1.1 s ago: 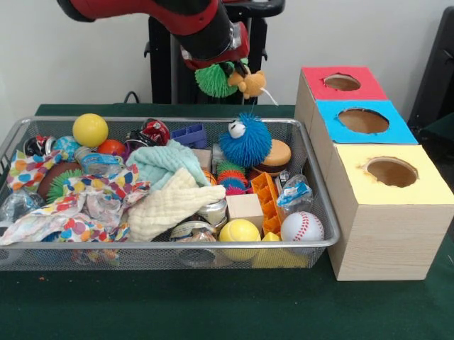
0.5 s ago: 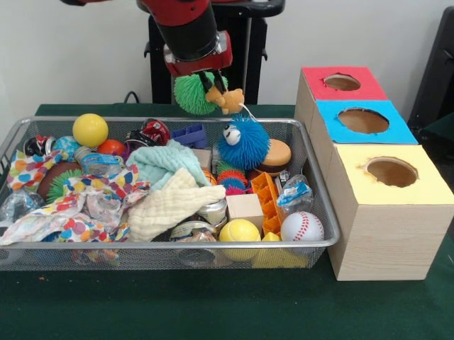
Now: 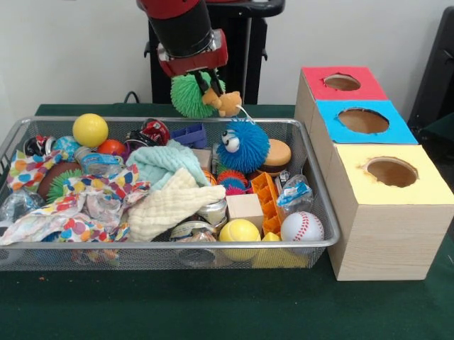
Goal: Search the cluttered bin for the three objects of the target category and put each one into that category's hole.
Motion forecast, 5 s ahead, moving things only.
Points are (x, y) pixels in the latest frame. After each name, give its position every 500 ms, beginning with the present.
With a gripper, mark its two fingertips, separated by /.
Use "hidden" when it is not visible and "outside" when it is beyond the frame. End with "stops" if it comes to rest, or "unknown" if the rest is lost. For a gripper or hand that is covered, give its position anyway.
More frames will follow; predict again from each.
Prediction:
small brown plush monkey: (223, 102) (243, 106) (264, 117) (276, 121) (291, 121) (314, 118) (319, 114) (313, 116) (306, 120) stops
green spiky rubber ball: (196, 95) (216, 101) (235, 112) (246, 116) (260, 117) (282, 115) (290, 113) (290, 117) (285, 122) (282, 123) (281, 122)
blue spiky ball with eyes: (243, 145) (245, 149) (255, 159) (257, 160) (259, 160) (265, 159) stops
gripper: (211, 97)/(210, 97) (229, 101)/(228, 101) (251, 115)/(250, 115) (259, 117)/(258, 117) (278, 119)/(278, 119) (302, 116)/(302, 116) (307, 112)/(307, 113) (304, 117)/(303, 117) (296, 121)/(296, 121) stops

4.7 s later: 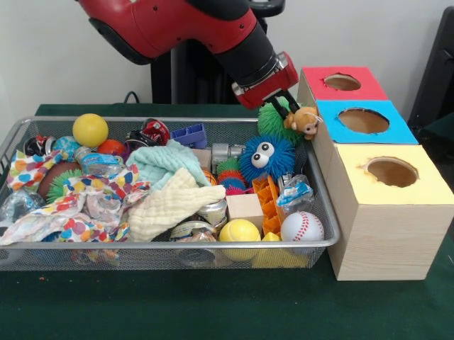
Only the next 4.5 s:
small brown plush monkey: (302, 121) (304, 120) (305, 116) (307, 112) (314, 85) (321, 66) (324, 63) hidden hidden hidden
green spiky rubber ball: (282, 123) (280, 122) (278, 117) (278, 112) (281, 90) (287, 77) (289, 76) (280, 102) (269, 131) (269, 130)
gripper: (294, 122)/(294, 122) (295, 121)/(294, 121) (294, 113)/(294, 113) (297, 108)/(297, 108) (300, 88)/(300, 88) (308, 66)/(307, 66) (310, 65)/(310, 65) (324, 59)/(306, 77) stops

